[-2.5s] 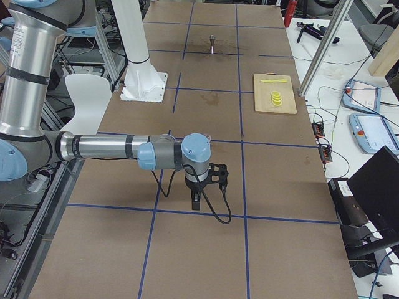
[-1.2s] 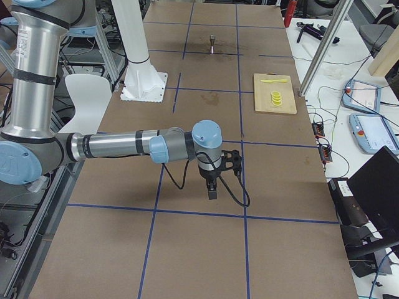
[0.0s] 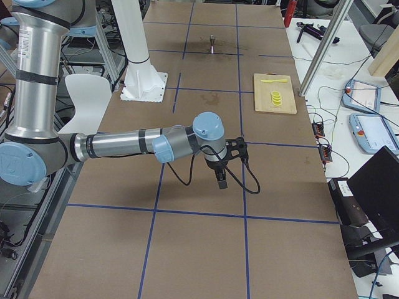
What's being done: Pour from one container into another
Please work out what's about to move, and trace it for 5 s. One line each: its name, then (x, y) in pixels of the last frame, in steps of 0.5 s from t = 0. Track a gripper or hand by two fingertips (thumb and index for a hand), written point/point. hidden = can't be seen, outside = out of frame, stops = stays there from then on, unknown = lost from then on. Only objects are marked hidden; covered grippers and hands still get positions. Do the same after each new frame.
robot's left gripper: outside outside/(225, 3) (229, 13)/(223, 16) (226, 21)/(222, 25) (220, 28)/(216, 33) (215, 34)/(211, 39) (214, 38)/(211, 44) (213, 42)/(210, 48) (212, 45)/(209, 50) stops

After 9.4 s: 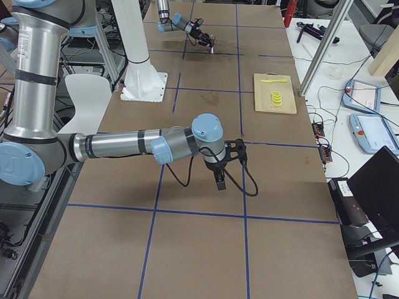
steel jigger: (212, 44) (212, 44) (212, 43) (213, 41) (214, 39) (214, 39) (213, 42) (219, 54) (218, 63) (217, 66) (216, 67)
hand on the left: outside outside outside outside outside outside outside (26, 259)/(22, 268) (33, 266)/(28, 275) (34, 265)/(29, 274) (35, 261)/(30, 271)
robot's left gripper: (212, 46)/(210, 49) (212, 46)/(211, 48) (212, 46)/(211, 47) (212, 43)/(212, 44) (213, 42)/(212, 43) (214, 39)/(212, 40) (212, 44)/(210, 45) (218, 57)/(215, 58) (219, 67)/(215, 68) (215, 71)/(212, 71) (215, 71)/(212, 71)
robot's right gripper: (219, 166)/(222, 186) (218, 166)/(222, 186) (218, 166)/(222, 186) (218, 166)/(222, 187) (218, 166)/(222, 187) (218, 166)/(222, 186) (220, 165)/(224, 186) (221, 164)/(224, 185) (227, 157)/(228, 177) (236, 134)/(235, 151) (230, 117)/(228, 132)

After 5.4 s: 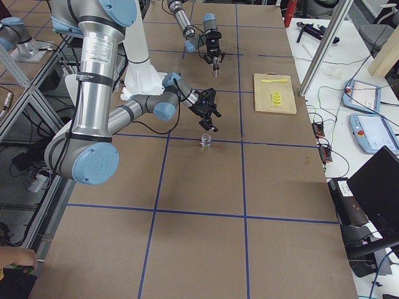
small clear glass cup: (206, 141) (206, 141) (206, 141) (206, 141) (206, 141) (206, 141) (206, 140) (206, 140) (206, 140) (207, 135) (208, 129)
hand on the left: (35, 259)/(30, 268) (33, 258)/(28, 267) (31, 258)/(25, 267) (29, 256)/(23, 265) (33, 239)/(27, 249) (36, 223)/(31, 232) (31, 215)/(28, 224) (22, 209)/(22, 218) (13, 204)/(17, 213) (23, 195)/(24, 203) (38, 185)/(35, 191)
hand on the right: outside outside outside outside outside outside outside outside (35, 129)/(40, 133) (46, 133)/(50, 138) (59, 139)/(62, 144)
robot's right gripper: (220, 118)/(217, 131) (213, 124)/(211, 136) (211, 130)/(208, 142) (211, 131)/(209, 142) (211, 134)/(208, 146) (210, 136)/(208, 147) (210, 137)/(208, 148) (209, 139)/(208, 148) (209, 139)/(208, 146) (208, 137)/(207, 143) (210, 131)/(209, 137)

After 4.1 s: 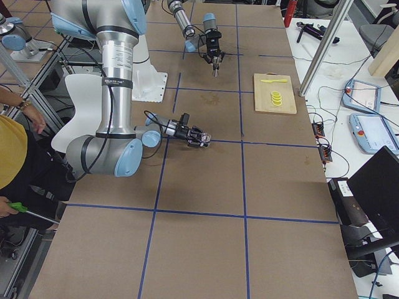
small clear glass cup: (206, 140) (207, 134) (209, 128) (211, 120) (216, 97) (223, 78) (227, 70) (223, 67) (219, 64) (218, 62) (218, 60)
hand on the left: (12, 203)/(16, 212) (26, 193)/(26, 201) (40, 183)/(37, 189) (54, 173)/(48, 177) (61, 157)/(55, 162) (66, 145)/(61, 150) (68, 142)/(64, 147) (69, 140)/(64, 145) (70, 137)/(64, 143) stops
hand on the right: (35, 129)/(40, 133) (48, 134)/(52, 139) (61, 140)/(64, 145) (73, 144)/(75, 151) (71, 144)/(71, 150) (68, 141)/(68, 148) (62, 125)/(62, 132) (52, 95)/(47, 96) (43, 64)/(32, 61) (41, 55)/(29, 53) (42, 51)/(30, 51)
robot's right gripper: (209, 139)/(208, 145) (209, 136)/(208, 142) (210, 130)/(210, 136) (214, 121)/(214, 126) (217, 96)/(218, 100) (225, 78)/(226, 81) (231, 70)/(233, 72) (226, 66)/(228, 68) (220, 66)/(222, 67) stops

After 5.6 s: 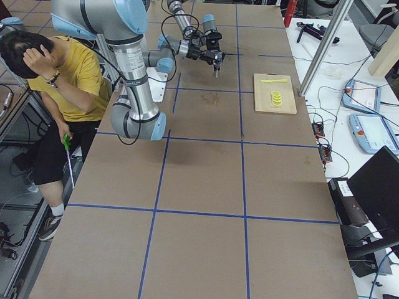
hand on the right: (42, 46)/(31, 49) (39, 49)/(27, 49) (36, 51)/(23, 49) (33, 53)/(22, 53) (33, 56)/(22, 55) (34, 58)/(22, 57) (38, 70)/(28, 70) (66, 132)/(65, 138) (68, 135)/(68, 141) (69, 137)/(70, 143) (71, 139)/(72, 145)
robot's right gripper: (219, 62)/(221, 60) (219, 62)/(222, 60) (221, 63)/(224, 59) (223, 63)/(225, 59) (223, 61)/(226, 56) (223, 61)/(226, 56) (224, 61)/(226, 55) (224, 60)/(227, 54) (224, 59)/(227, 55) (224, 60)/(227, 59) (226, 67)/(228, 66)

